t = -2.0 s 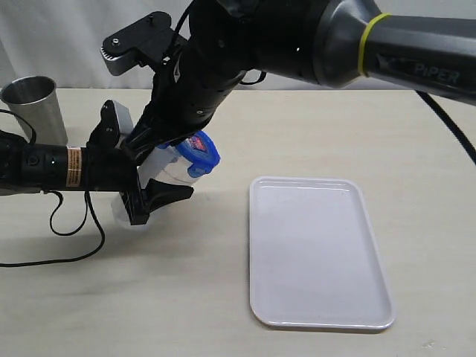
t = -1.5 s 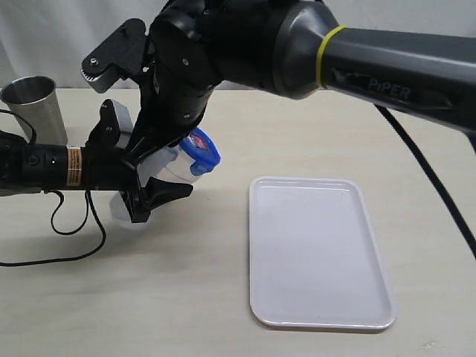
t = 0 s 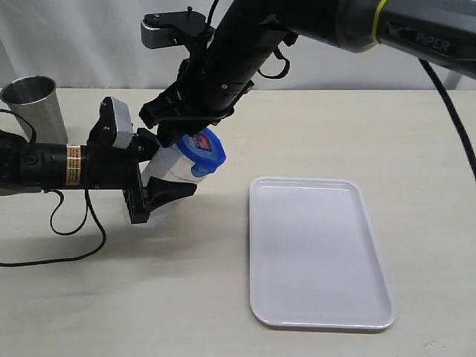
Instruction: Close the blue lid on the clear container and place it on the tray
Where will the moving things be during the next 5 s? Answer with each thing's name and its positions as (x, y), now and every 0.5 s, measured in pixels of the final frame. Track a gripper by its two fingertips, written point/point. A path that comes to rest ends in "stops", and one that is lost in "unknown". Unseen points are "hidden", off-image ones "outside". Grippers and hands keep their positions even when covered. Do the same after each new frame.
clear container with blue lid: (174, 178) (166, 182) (169, 178) (172, 175) (176, 171) (180, 174) (183, 175) (182, 158) (224, 150) (266, 155) (265, 158)
robot's left gripper: (185, 151)/(197, 190) (181, 155)/(194, 193) (179, 154)/(192, 192) (183, 146)/(197, 184) (185, 147)/(197, 187) (190, 145)/(200, 187) (192, 143)/(202, 186) (191, 134)/(204, 175) (232, 134)/(244, 180) (288, 134)/(276, 183) (291, 148)/(262, 189)
robot's right gripper: (163, 141)/(191, 129) (173, 148)/(192, 139) (173, 153)/(190, 141) (165, 135)/(181, 121) (160, 83)/(165, 78) (179, 137)/(182, 134) (165, 139)/(168, 136) (164, 105)/(167, 103) outside (413, 6)/(418, 3) (416, 2)/outside

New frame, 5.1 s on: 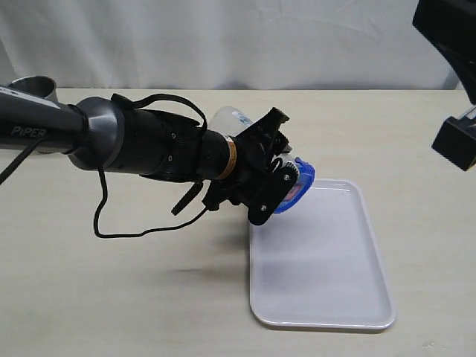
clear container with blue lid: (263, 158) (268, 159) (316, 161) (367, 159) (365, 189) (337, 157) (333, 165) (334, 174) (333, 174) (330, 174) (329, 173)
robot's left gripper: (290, 149)/(260, 188) (297, 153)/(263, 188) (319, 140)/(316, 195) (375, 135)/(398, 190) (376, 165)/(397, 216) (332, 126)/(357, 162) (338, 148)/(360, 185) (338, 147)/(365, 188) (329, 148)/(355, 194) (309, 155)/(328, 202) (301, 157)/(313, 204)
robot's right gripper: (416, 3)/outside (415, 3)/outside (415, 5)/(420, 1) (414, 6)/(420, 3) (414, 6)/(420, 3) (414, 8)/(419, 5) (414, 8)/(419, 5) (414, 8)/(419, 5) (414, 8)/(419, 5) (411, 13)/(416, 10) (411, 13)/(416, 10)

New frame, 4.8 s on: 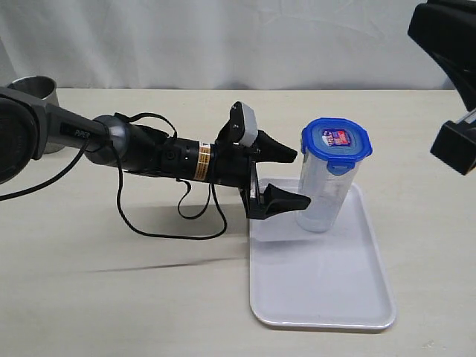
robot's left gripper: (300, 158)/(314, 205) (287, 161)/(293, 183) (277, 155)/(277, 156) (265, 109)/(266, 110) (246, 114)/(247, 116) (225, 118)/(226, 120) (171, 105)/(173, 108) (57, 84)/(61, 87) outside stops
robot's right gripper: (411, 13)/(416, 10) (411, 14)/(416, 10) (409, 16)/(415, 13) (409, 16)/(415, 13) (407, 22)/(412, 18) (404, 26)/(410, 23) stops

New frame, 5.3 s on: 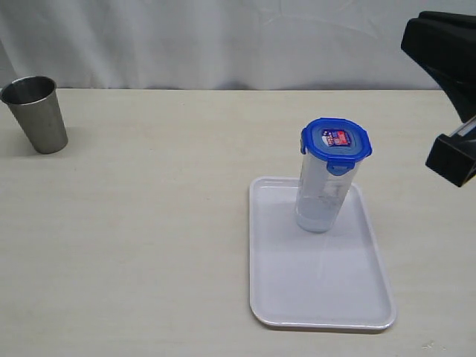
robot's right gripper: (403, 28)/(409, 25) (403, 28)/(409, 25) (403, 28)/(409, 25) (403, 28)/(409, 25) (403, 28)/(409, 25) (403, 28)/(409, 25) (403, 28)/(409, 25) (403, 28)/(409, 25) (403, 28)/(408, 25) outside outside

